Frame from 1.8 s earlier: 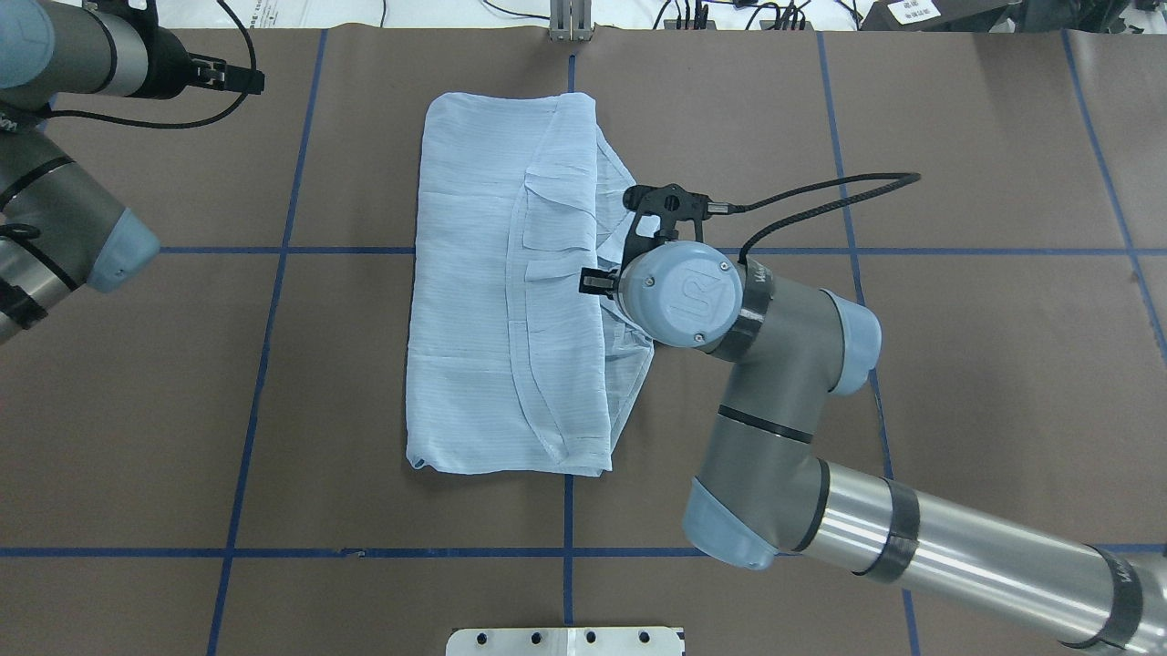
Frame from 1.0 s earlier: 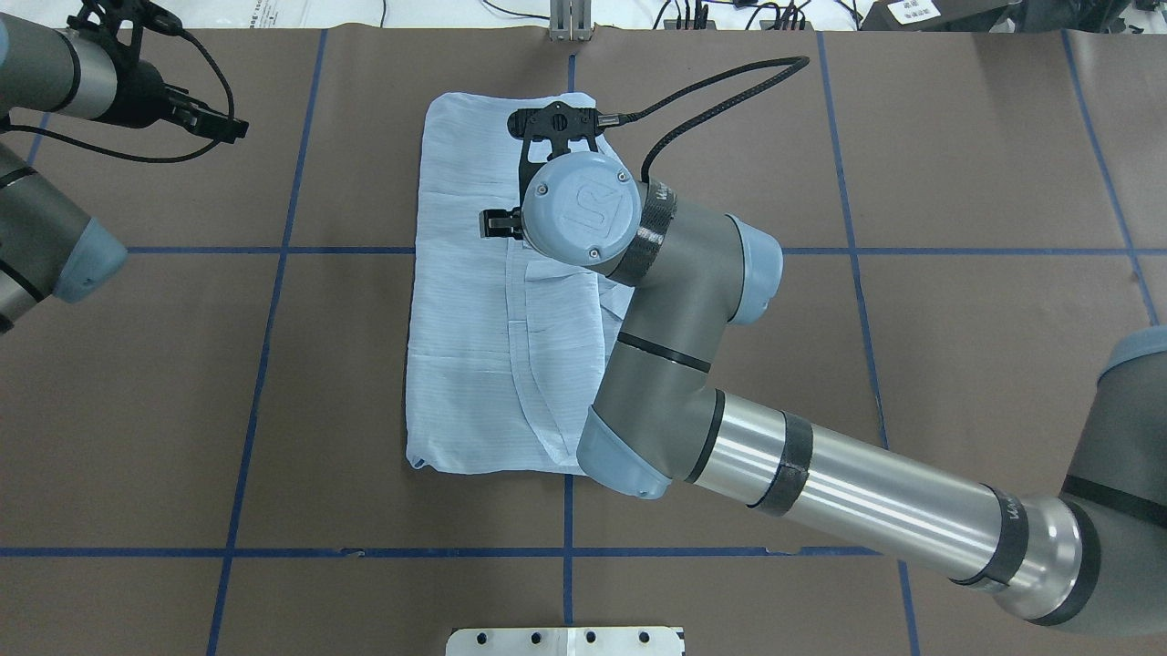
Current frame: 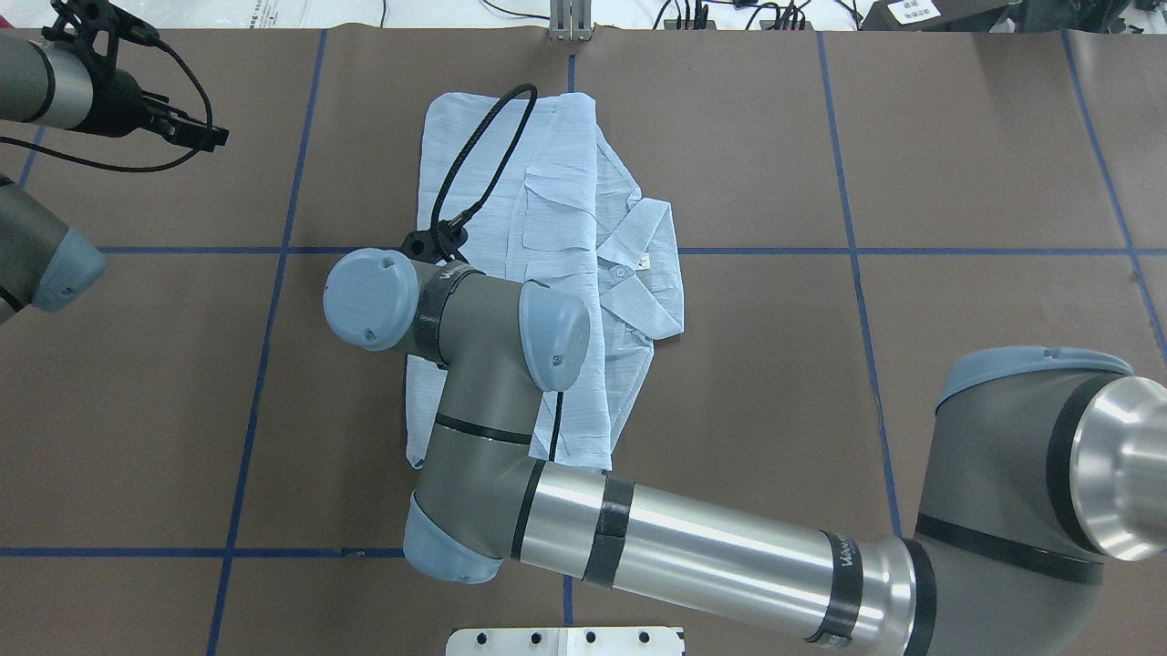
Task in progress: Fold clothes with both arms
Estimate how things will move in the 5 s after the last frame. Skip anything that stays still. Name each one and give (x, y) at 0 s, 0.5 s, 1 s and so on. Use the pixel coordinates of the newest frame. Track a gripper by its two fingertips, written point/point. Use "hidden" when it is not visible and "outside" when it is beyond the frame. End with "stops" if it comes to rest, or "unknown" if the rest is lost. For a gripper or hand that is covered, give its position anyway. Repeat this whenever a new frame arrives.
robot's right gripper: (494, 350)/(545, 317) (510, 369)/(554, 333) (516, 367)/(557, 333) (506, 369)/(548, 343) (506, 373)/(544, 353) (524, 365)/(534, 359) (523, 361)/(531, 356) (538, 332)/(538, 332) (596, 326)/(596, 326) (681, 339)/(681, 339) (699, 331)/(716, 324)

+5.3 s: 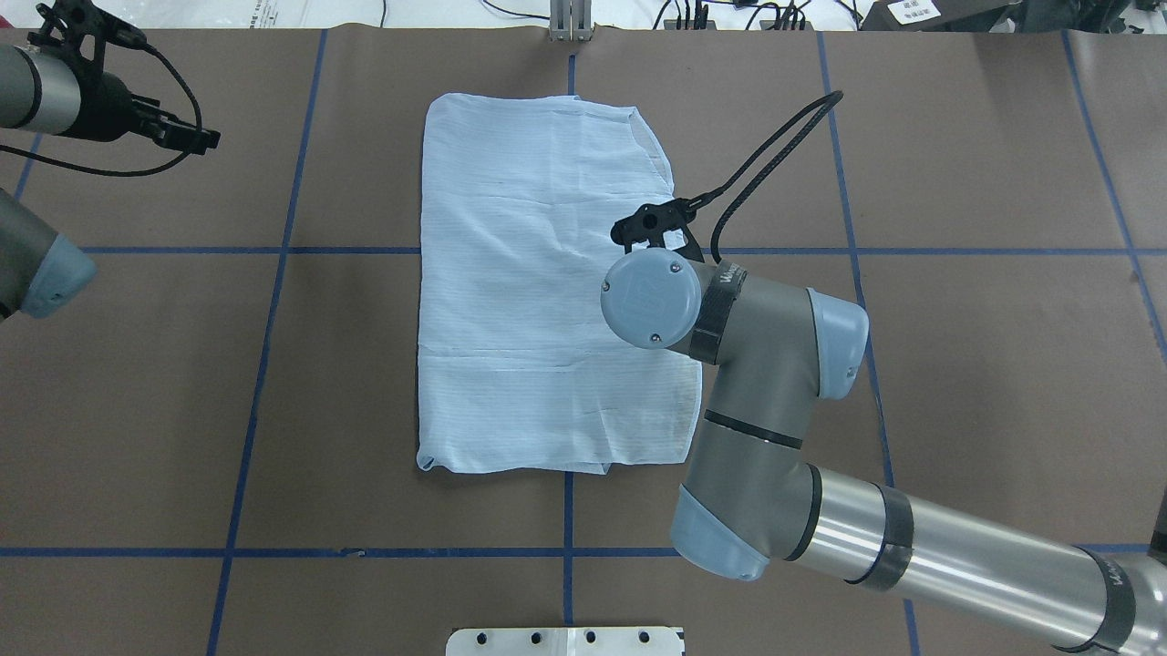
robot's left gripper: (162, 109)/(218, 139) (231, 170)/(286, 185) (338, 318)/(397, 322) (404, 396)/(469, 397) (421, 414)/(465, 415) (437, 416)/(437, 416) (420, 417)/(438, 418) (391, 428)/(445, 430) (403, 447)/(449, 449) (411, 456)/(452, 459) (435, 459)/(436, 459)
robot's right gripper: (675, 310)/(717, 296) (655, 270)/(726, 260) (678, 274)/(748, 268) (679, 274)/(749, 268) (679, 275)/(749, 269) (674, 279)/(744, 277) (661, 289)/(731, 293) (660, 292)/(730, 295) (660, 293)/(731, 296) (659, 296)/(729, 299) (641, 317)/(708, 335)

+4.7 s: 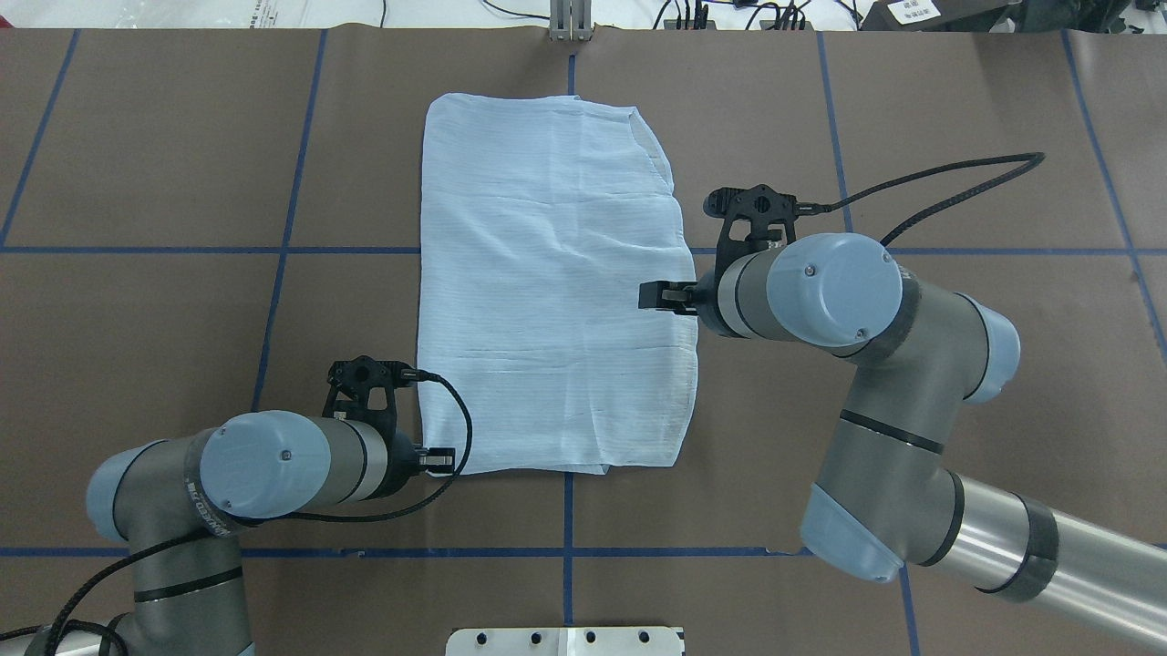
light blue shirt: (554, 286) (554, 286) (554, 286) (554, 286) (554, 286) (555, 286) (557, 291) (559, 320) (562, 349) (555, 329) (552, 315)
robot's left gripper: (427, 458)/(439, 459) (436, 459)/(437, 459) (438, 457)/(439, 457) (439, 455)/(440, 455) (439, 454)/(440, 454) (440, 454)/(441, 454) (453, 452)/(454, 452) (459, 469)/(460, 469) (457, 461)/(458, 461) (437, 324)/(438, 324) (436, 253)/(437, 252)
robot's right gripper: (655, 300)/(725, 306) (628, 344)/(688, 373) (599, 427)/(647, 466) (581, 443)/(621, 482) (573, 438)/(607, 473) (588, 446)/(589, 446) (591, 431)/(592, 432) (640, 462)/(641, 463) (607, 424)/(608, 424) (576, 308)/(577, 309) (559, 260)/(559, 260)

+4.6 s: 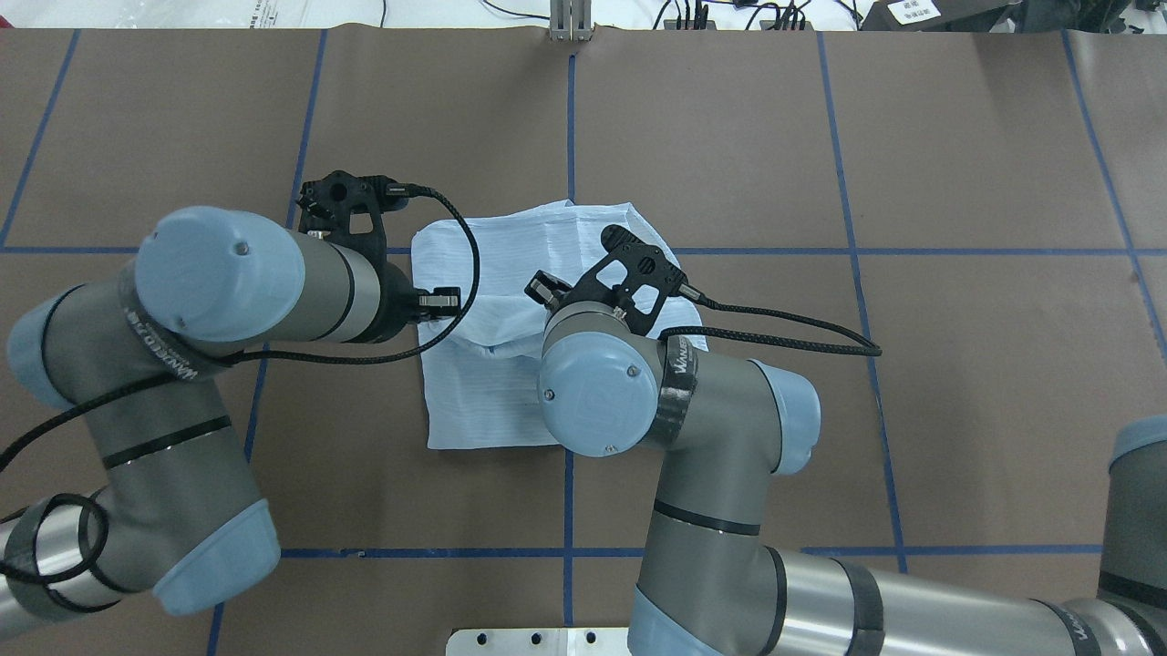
light blue shirt: (554, 326) (551, 313) (548, 300) (545, 287) stops
robot's left gripper: (434, 309)/(435, 309) (437, 249)/(439, 248) (438, 232)/(439, 232) (432, 218)/(434, 218) (426, 214)/(436, 214) (398, 201)/(454, 202) (414, 219)/(476, 222) (425, 235)/(485, 238) (452, 228)/(462, 229) (436, 204)/(436, 204) (419, 177)/(434, 178)
robot's right gripper: (577, 298)/(578, 299) (555, 255)/(556, 255) (549, 208)/(550, 209) (558, 190)/(559, 191) (523, 171)/(557, 191) (551, 149)/(613, 176) (601, 152)/(664, 172) (605, 156)/(667, 176) (603, 159)/(665, 179) (599, 165)/(661, 185) (578, 198)/(640, 217)

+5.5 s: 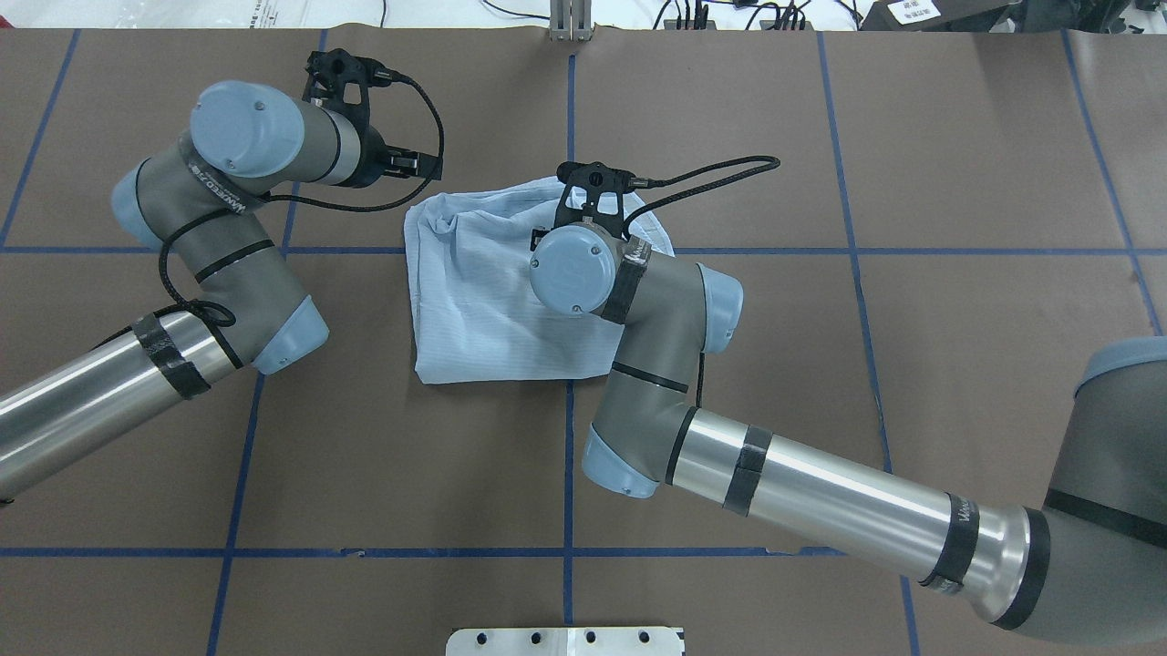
robot's left gripper: (374, 161)/(434, 171) (370, 160)/(430, 170) (361, 164)/(422, 173) (361, 164)/(422, 174) (361, 164)/(422, 174) (361, 164)/(422, 174) (361, 165)/(422, 174) (362, 164)/(423, 174) (362, 164)/(423, 174) (362, 165)/(423, 175) (336, 168)/(400, 181)
robot's right gripper: (563, 237)/(625, 247) (585, 238)/(646, 238) (629, 177)/(690, 177) (623, 141)/(686, 146) (577, 182)/(634, 200) (588, 219)/(621, 229) (593, 231)/(618, 239) (609, 237)/(609, 237) (622, 232)/(622, 232) (613, 210)/(634, 216) (651, 156)/(714, 165)

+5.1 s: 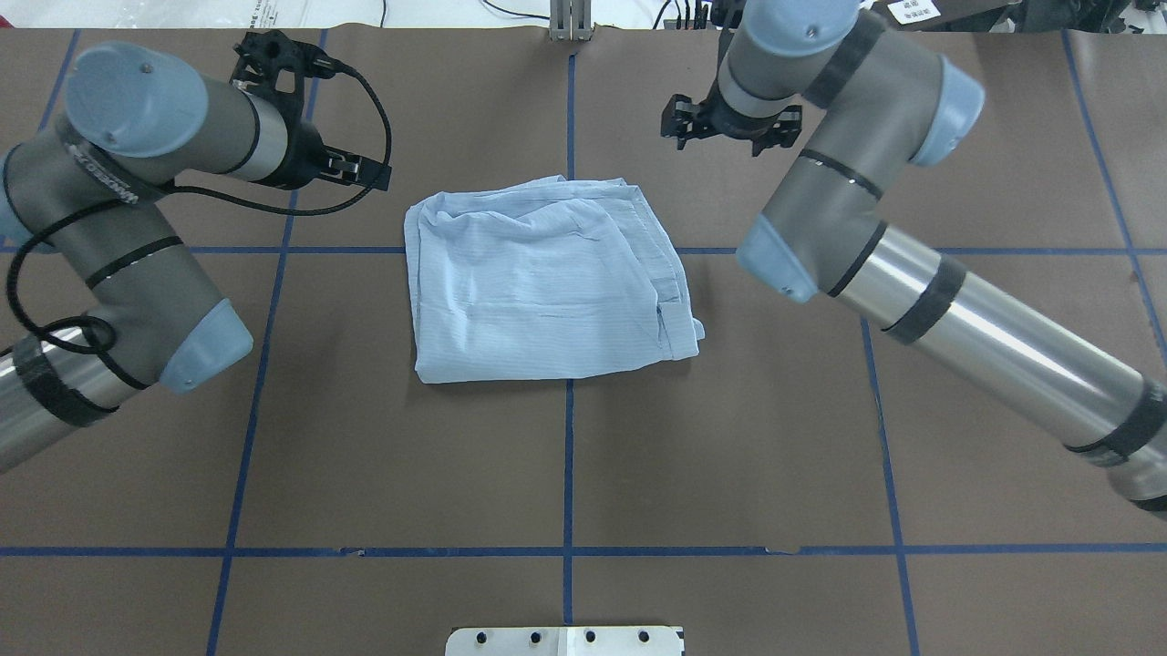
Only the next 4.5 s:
robot's left gripper: (313, 165)/(380, 182) (117, 130)/(192, 171) outside outside outside outside outside outside stops
robot's right gripper: (689, 143)/(757, 149) (951, 125)/(1030, 107) outside outside outside outside outside stops

